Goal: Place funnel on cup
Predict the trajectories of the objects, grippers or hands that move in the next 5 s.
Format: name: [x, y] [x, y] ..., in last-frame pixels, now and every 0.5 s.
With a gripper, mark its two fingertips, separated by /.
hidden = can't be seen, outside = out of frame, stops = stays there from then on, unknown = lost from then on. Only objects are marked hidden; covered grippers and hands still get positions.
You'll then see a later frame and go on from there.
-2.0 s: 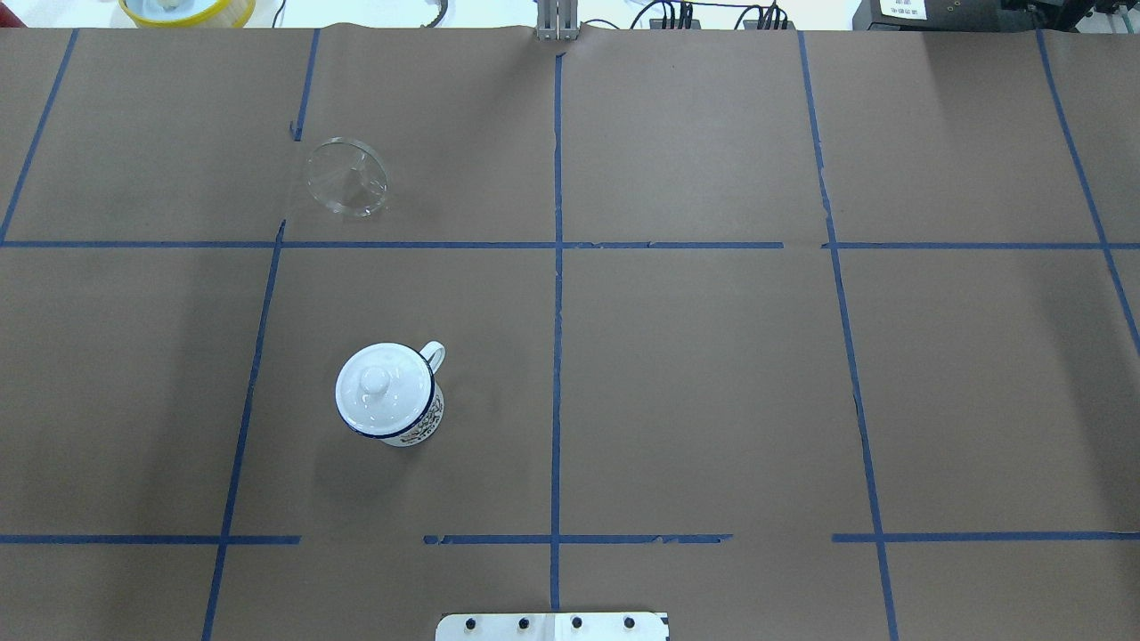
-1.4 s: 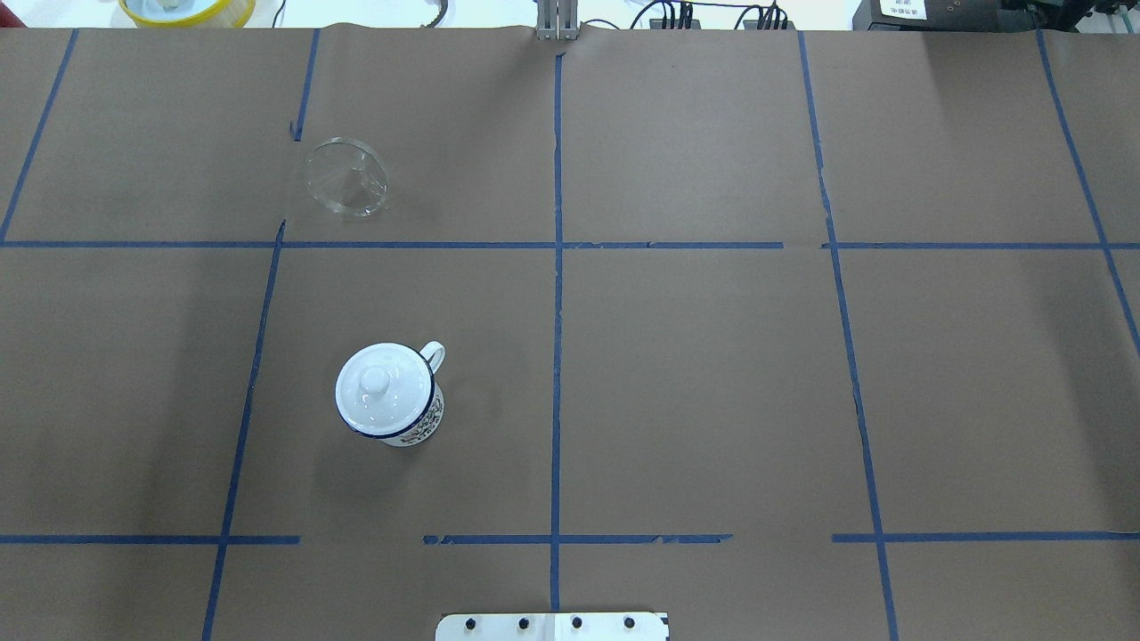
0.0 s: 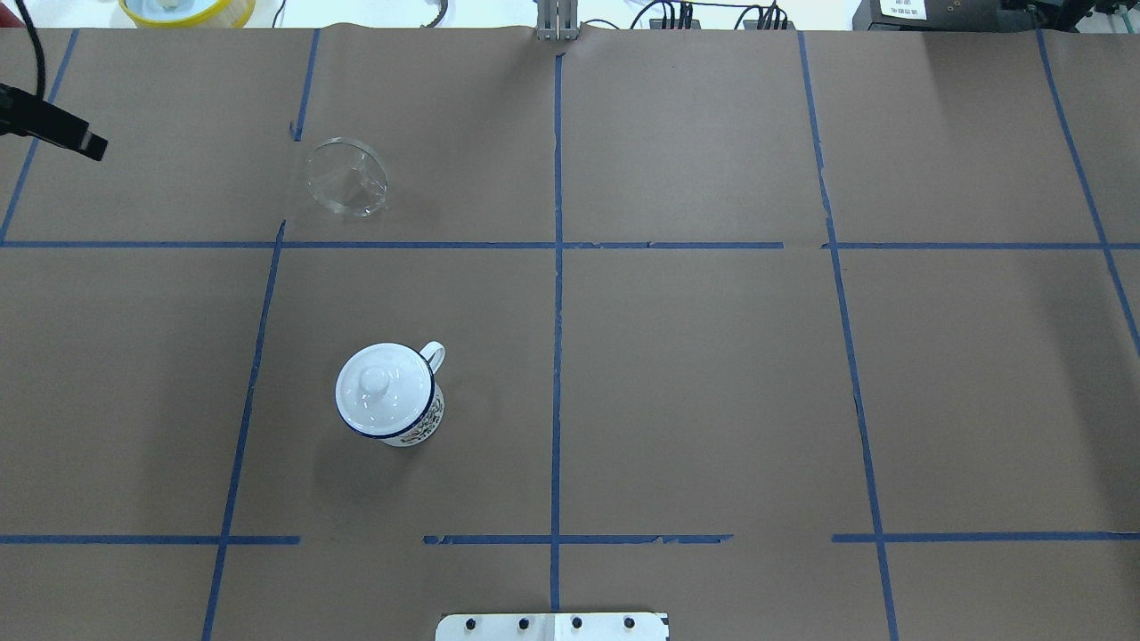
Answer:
white round lid with knob: [383, 388] [383, 388] [383, 388] [383, 388] [383, 388] [383, 388] [358, 373] [331, 358] [304, 342] [285, 332] [287, 336]
robot's left gripper: [31, 129]/[105, 154] [198, 242]/[277, 249] [291, 330]/[371, 331] [331, 354]/[400, 355] [344, 373]/[405, 376] [357, 376]/[396, 378] [345, 365]/[375, 366] [281, 318]/[313, 322] [265, 316]/[294, 322] [267, 319]/[293, 325] [273, 324]/[297, 330]

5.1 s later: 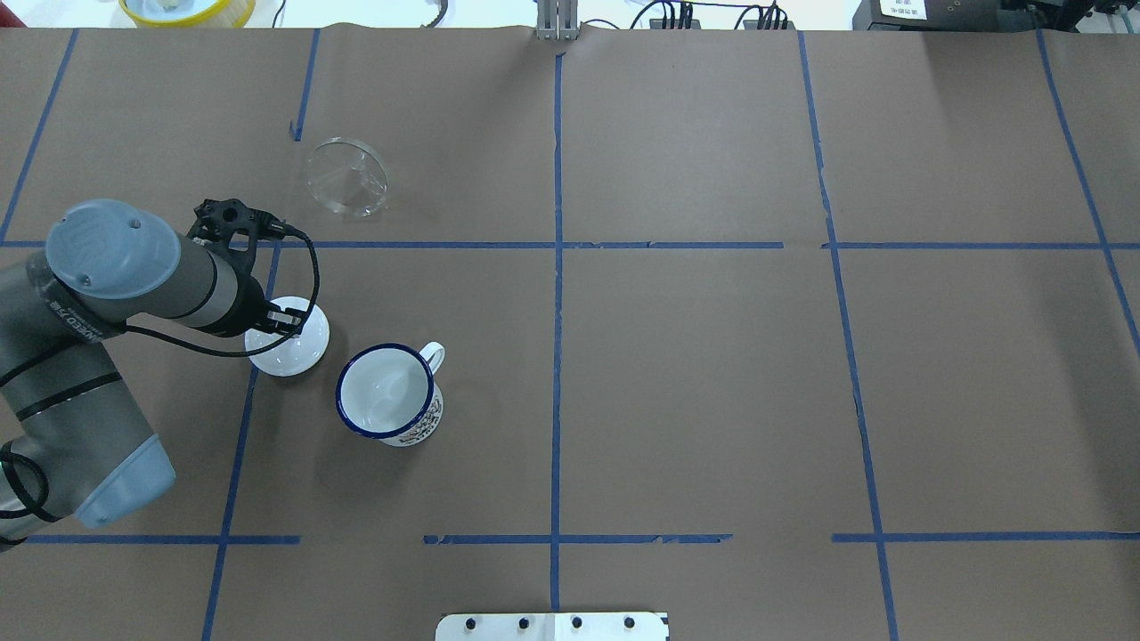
clear glass funnel: [347, 178] [347, 178] [347, 178] [347, 178] [347, 178] [347, 178] [347, 178] [346, 167] [318, 130] [256, 121] [218, 174]
robot's left gripper: [274, 325]/[299, 331] [270, 331]/[312, 340] [229, 248]/[297, 254] [258, 191]/[322, 161] [330, 185]/[374, 138] [349, 192]/[387, 145] [345, 174]/[379, 129] [350, 142]/[358, 130] [336, 92]/[340, 86] [268, 81]/[274, 75] [217, 124]/[225, 119]

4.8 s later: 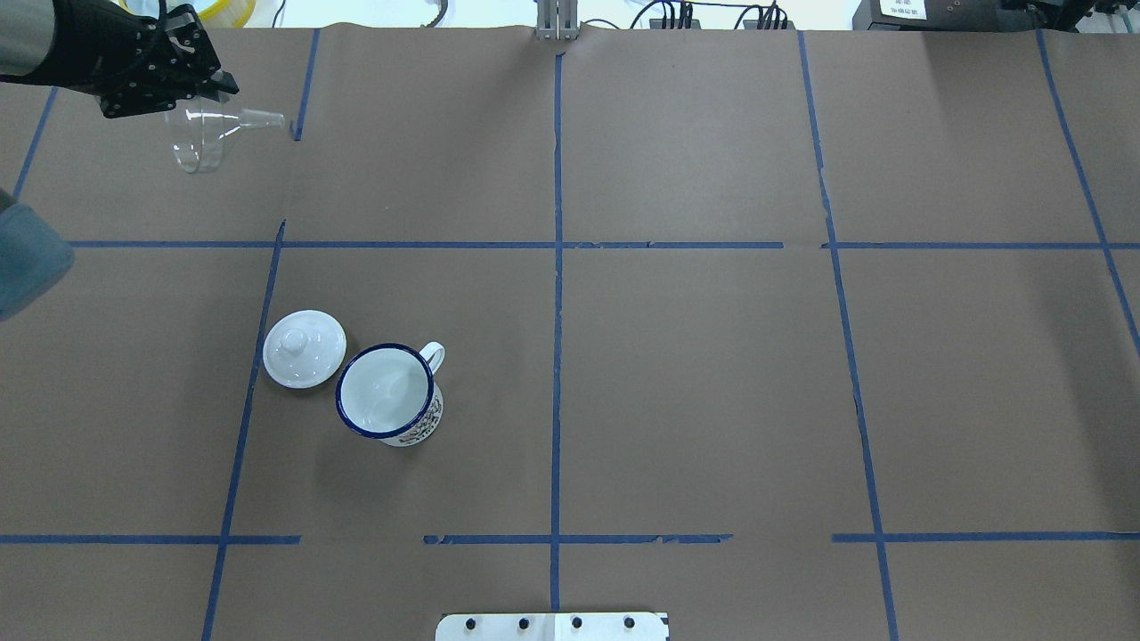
clear glass funnel: [212, 132] [226, 229] [263, 303] [336, 349] hidden hidden hidden [379, 385] stops
robot's left gripper: [228, 93]/[235, 87] [251, 202]/[261, 199] [328, 291]/[339, 290] [375, 343]/[385, 343] [391, 359]/[401, 359] [384, 370]/[440, 373] [375, 360]/[457, 364] [304, 225]/[397, 233] [180, 102]/[271, 125] outside/[45, 90] outside

